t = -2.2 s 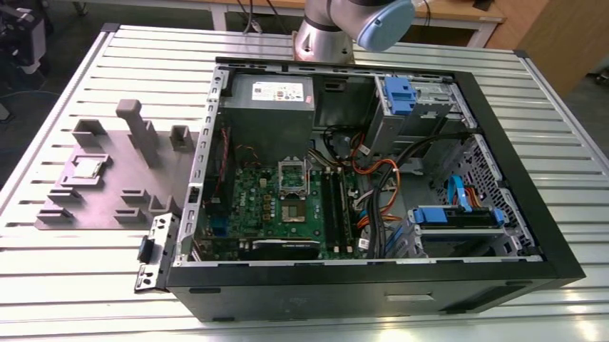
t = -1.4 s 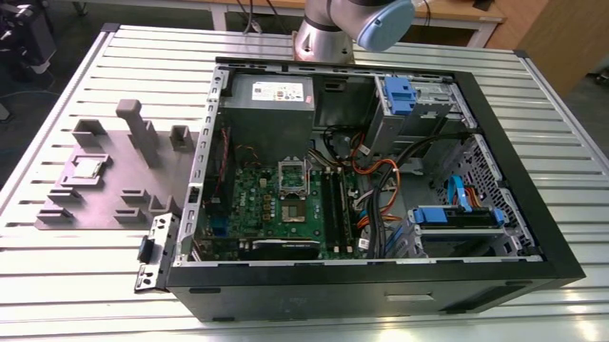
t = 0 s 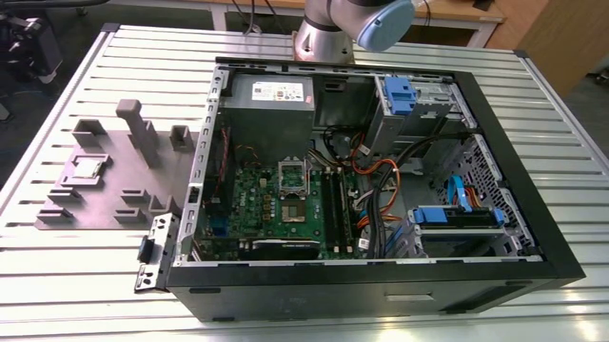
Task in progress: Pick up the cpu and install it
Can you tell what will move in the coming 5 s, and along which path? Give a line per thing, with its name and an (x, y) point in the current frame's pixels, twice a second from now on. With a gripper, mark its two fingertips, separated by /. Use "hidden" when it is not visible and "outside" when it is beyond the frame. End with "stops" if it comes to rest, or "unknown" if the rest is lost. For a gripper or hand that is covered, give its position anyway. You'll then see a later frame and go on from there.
gripper: (58, 102)/(21, 100) (58, 102)/(21, 100) (59, 103)/(21, 101) (60, 105)/(23, 103) (62, 108)/(25, 106) (62, 112)/(25, 110) (63, 115)/(26, 114) stops

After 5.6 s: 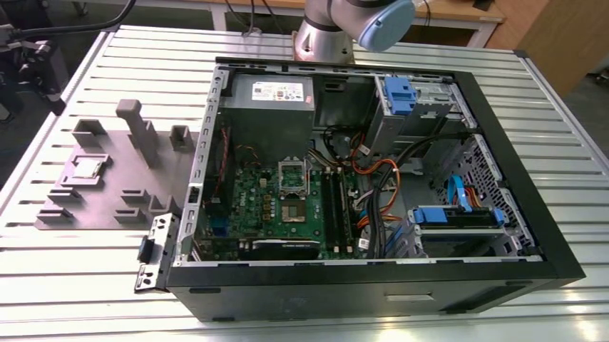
gripper: (65, 119)/(28, 119) (69, 124)/(32, 124) (71, 126)/(35, 126) (71, 126)/(35, 126) (73, 129)/(37, 129) (75, 131)/(39, 131) (75, 131)/(39, 131) (75, 131)/(39, 131) (75, 132)/(40, 132) (78, 136)/(43, 136) (81, 140)/(47, 140)

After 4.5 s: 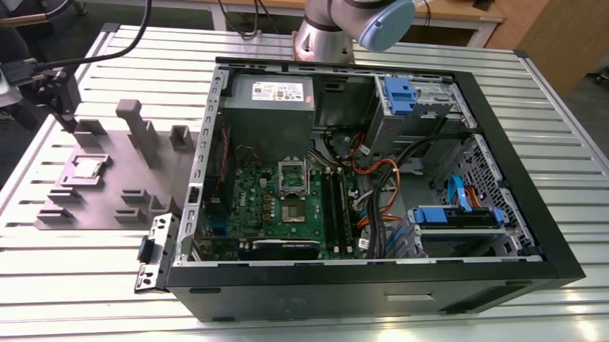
gripper: (78, 136)/(43, 136) (81, 140)/(47, 140) (83, 144)/(49, 143) (86, 143)/(47, 143) (87, 145)/(49, 145) (90, 148)/(52, 149) (92, 153)/(54, 153) (95, 156)/(58, 156) (98, 160)/(62, 160) (100, 163)/(65, 163) (103, 166)/(68, 166)

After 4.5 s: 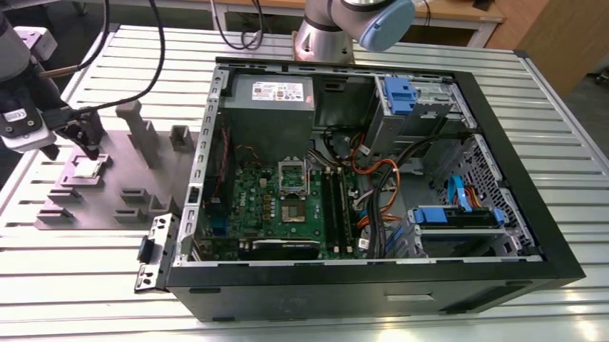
gripper: (100, 163)/(65, 163) (103, 166)/(68, 166) (106, 169)/(71, 169) (108, 172)/(74, 172) (109, 173)/(76, 173) stops

